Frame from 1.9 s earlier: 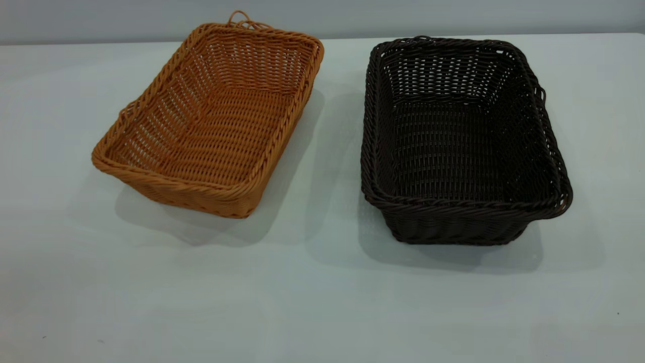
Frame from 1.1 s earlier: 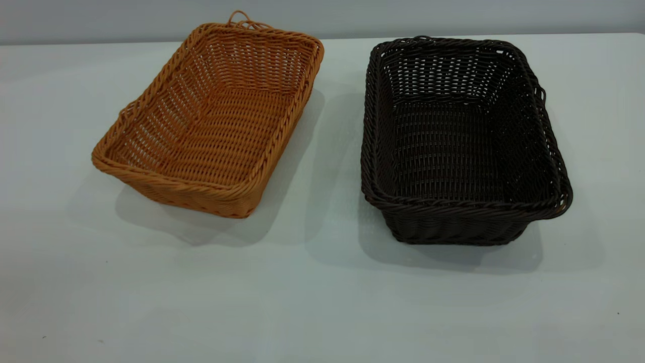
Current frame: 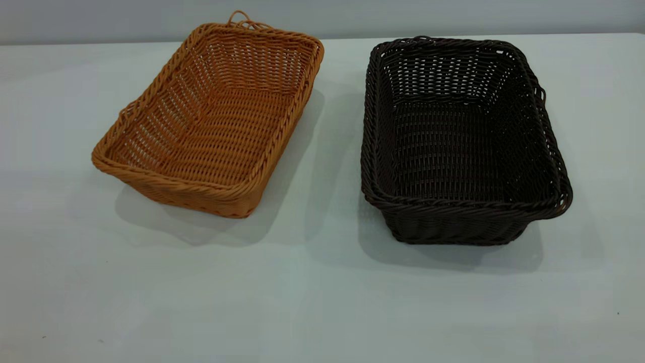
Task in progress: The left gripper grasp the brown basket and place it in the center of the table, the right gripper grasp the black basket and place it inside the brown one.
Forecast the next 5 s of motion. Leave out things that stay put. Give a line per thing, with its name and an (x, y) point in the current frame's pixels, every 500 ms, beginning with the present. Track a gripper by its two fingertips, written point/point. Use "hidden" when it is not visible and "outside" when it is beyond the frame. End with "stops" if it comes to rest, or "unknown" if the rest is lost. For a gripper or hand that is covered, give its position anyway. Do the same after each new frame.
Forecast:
brown wicker basket: (212, 121) (212, 121) (212, 121) (212, 121) (213, 118) (221, 96) (218, 40) (218, 36) (213, 40) (201, 55) (205, 91)
black wicker basket: (463, 140) (463, 140) (463, 140) (463, 140) (463, 140) (463, 140) (463, 140) (463, 140) (479, 127) (520, 93) (550, 28)
robot's left gripper: outside outside outside (104, 60)/(145, 70) (140, 112)/(170, 119) (167, 94)/(172, 95) (161, 6)/(167, 7) (162, 1)/(167, 2) outside (159, 2)/(164, 3) (170, 37)/(174, 40)
robot's right gripper: outside outside outside outside outside (618, 106)/outside (452, 156)/(496, 205) (469, 204)/(508, 245) (502, 222)/(522, 242) (559, 197)/(567, 204) outside

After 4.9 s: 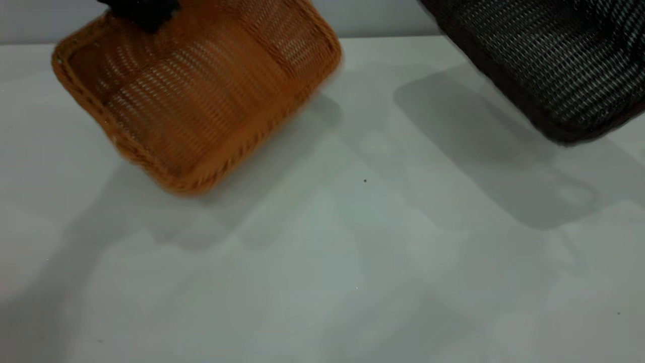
brown wicker basket: (198, 81) (242, 144) (281, 193) (279, 194) (279, 194) (279, 194) (279, 194) (278, 193) (269, 194) (261, 191) (257, 189)
black wicker basket: (549, 30) (555, 19) (559, 10) (547, 14) (504, 47) (394, 99) (299, 147) (283, 148) (261, 154) (239, 130) (233, 117)
robot's left gripper: (153, 21)/(158, 24) (259, 95)/(259, 99) (275, 123)/(274, 128) (283, 114)/(279, 141) outside outside outside outside outside stops
robot's right gripper: outside outside outside outside outside (501, 58)/(509, 62) (443, 102)/(451, 104) (428, 110)/(436, 112) (405, 110)/(413, 112) (384, 89)/(392, 91) (375, 86)/(382, 87)

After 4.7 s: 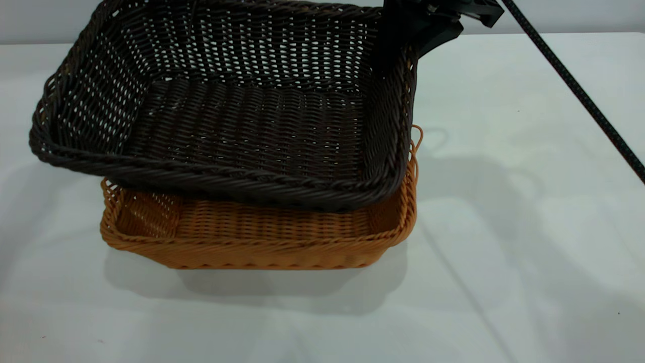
brown wicker basket: (261, 188) (255, 191) (248, 194) stops
black wicker basket: (231, 103) (235, 129) (239, 155) (240, 161) stops
robot's right gripper: (376, 67)/(383, 69) (367, 101)/(375, 102) (369, 118)/(377, 119) (360, 107)/(399, 106) outside outside stops

